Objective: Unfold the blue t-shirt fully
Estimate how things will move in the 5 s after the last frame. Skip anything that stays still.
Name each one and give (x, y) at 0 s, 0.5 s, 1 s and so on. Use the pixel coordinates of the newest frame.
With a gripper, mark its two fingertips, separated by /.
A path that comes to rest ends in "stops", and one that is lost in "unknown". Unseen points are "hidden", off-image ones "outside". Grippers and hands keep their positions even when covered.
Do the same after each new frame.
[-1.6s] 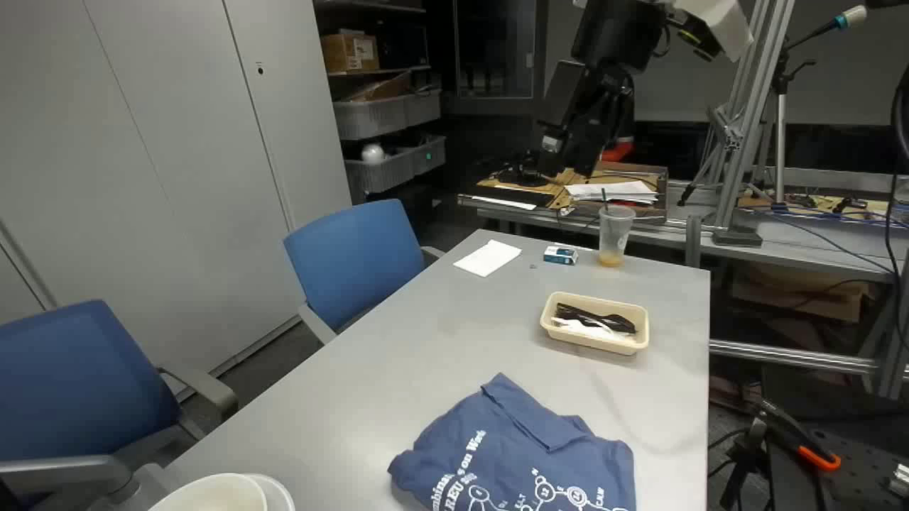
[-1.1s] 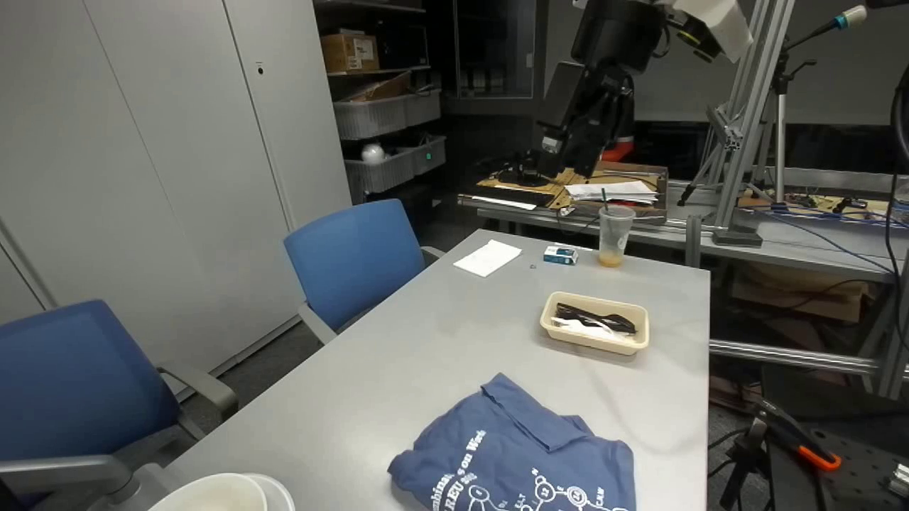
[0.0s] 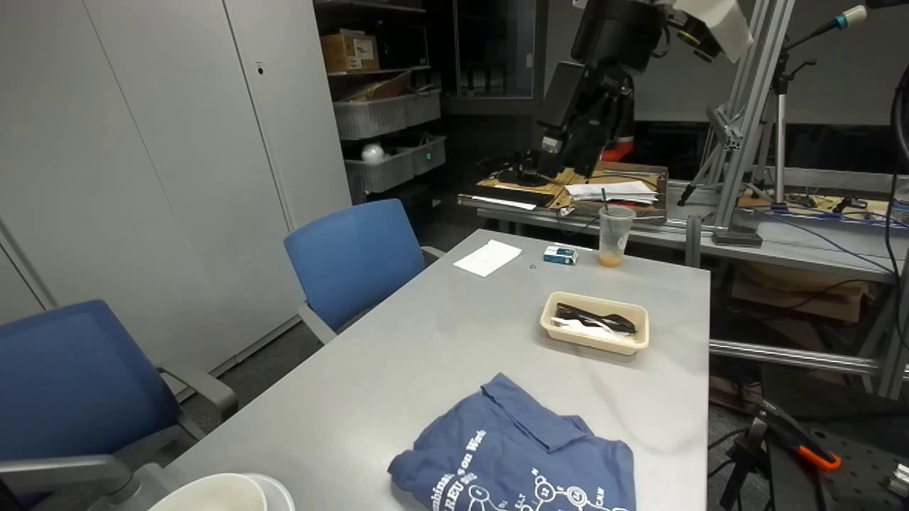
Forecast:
gripper: (582, 173)/(548, 175) (581, 179)/(547, 182) (589, 234)/(555, 246) (599, 294)/(566, 314) (601, 298)/(568, 318) (598, 339)/(570, 364) (570, 391)/(546, 423) (557, 398)/(536, 430) (546, 379)/(524, 407) (541, 384)/(519, 412) (531, 399)/(516, 419)

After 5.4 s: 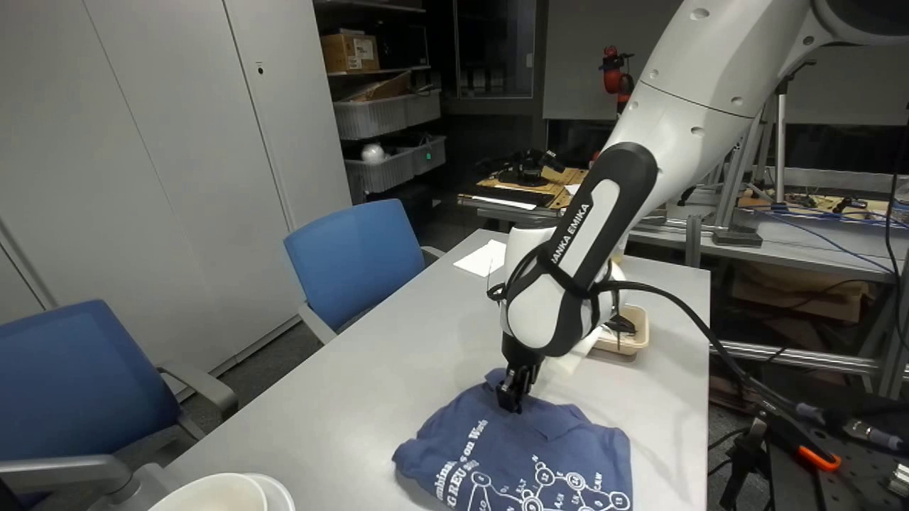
blue t-shirt: (517, 458) (517, 458) (517, 458) (511, 461) (508, 463) (508, 464) (506, 467) (496, 482) hidden hidden hidden
gripper: (521, 407)/(516, 413) (524, 400)/(512, 418) (520, 400)/(504, 422) (510, 408)/(507, 413) (510, 401)/(499, 416) (505, 406)/(503, 409) (496, 406)/(496, 407) (430, 477)/(428, 479) outside outside outside

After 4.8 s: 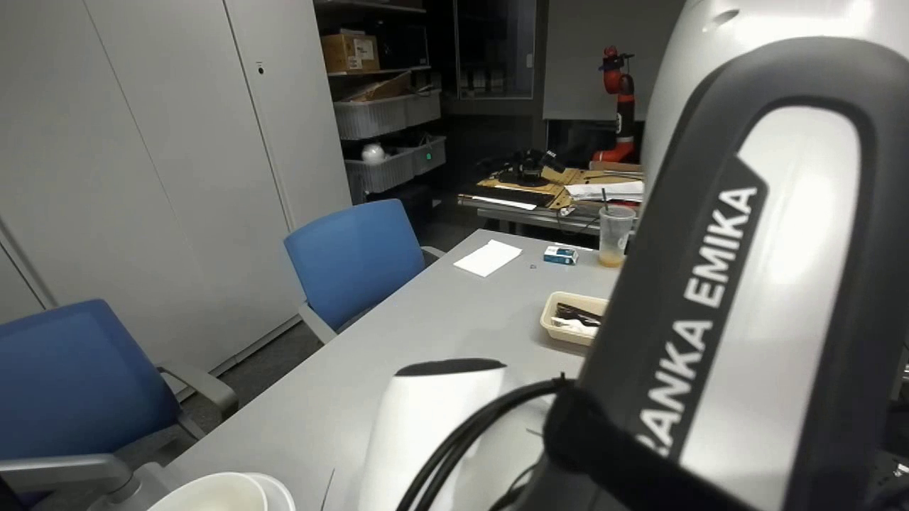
gripper: outside outside outside outside (439, 455)/outside (464, 418)/(436, 474) (473, 420)/(439, 472) (474, 422)/(437, 472) (475, 423)/(438, 473) (483, 428)/(448, 477) (485, 431)/(457, 469)

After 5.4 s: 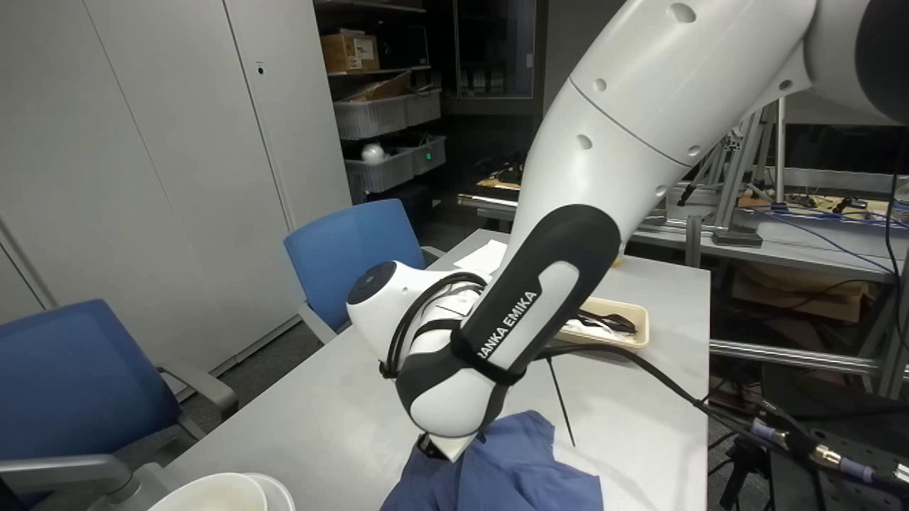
gripper: (481, 437)/(469, 453) (469, 445)/(468, 446) (444, 469)/(443, 471) outside outside outside outside outside outside outside outside

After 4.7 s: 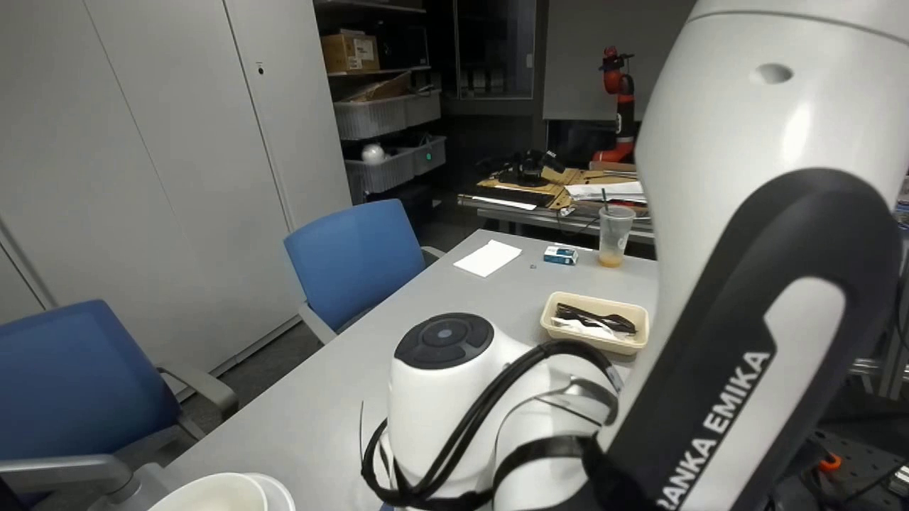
blue t-shirt: hidden hidden hidden (485, 498) (480, 477) (472, 464) (465, 454) (463, 452) (465, 449) (467, 442) (467, 441)
gripper: outside outside outside (457, 501)/outside (479, 425)/(453, 469) (476, 400)/(448, 438) (472, 407)/(438, 439) (473, 414)/(439, 444) (476, 401)/(443, 431) (495, 355)/(462, 382) (492, 350)/(457, 374)

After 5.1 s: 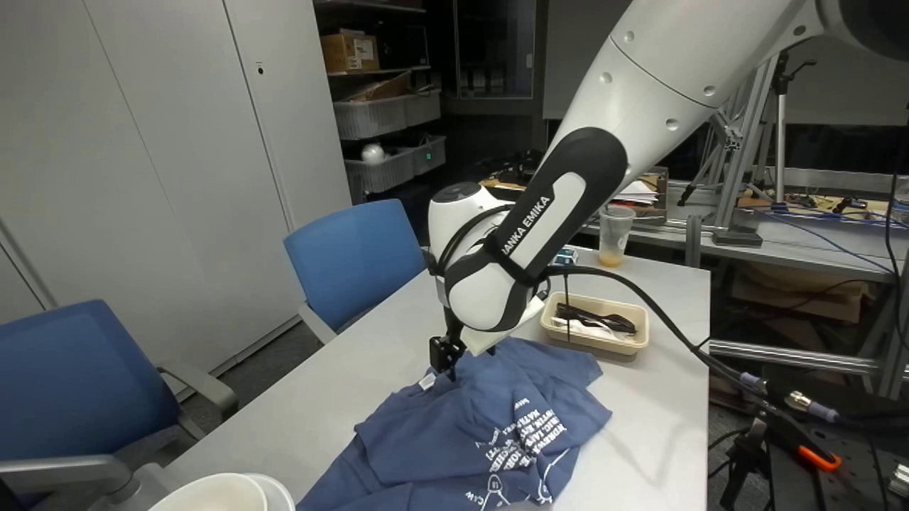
blue t-shirt: (467, 441) (467, 441) (467, 441) (467, 441) (467, 441) (470, 443) (489, 453) (509, 465) stops
gripper: (490, 352)/(454, 376) (461, 373)/(437, 390) (443, 385)/(441, 386) (450, 373)/(449, 373) (490, 348)/(489, 349) (554, 381)/(553, 382) (669, 452)/(668, 454) (749, 493)/(750, 495) (754, 476)/outside (697, 435)/(715, 496) (604, 420)/(611, 475)

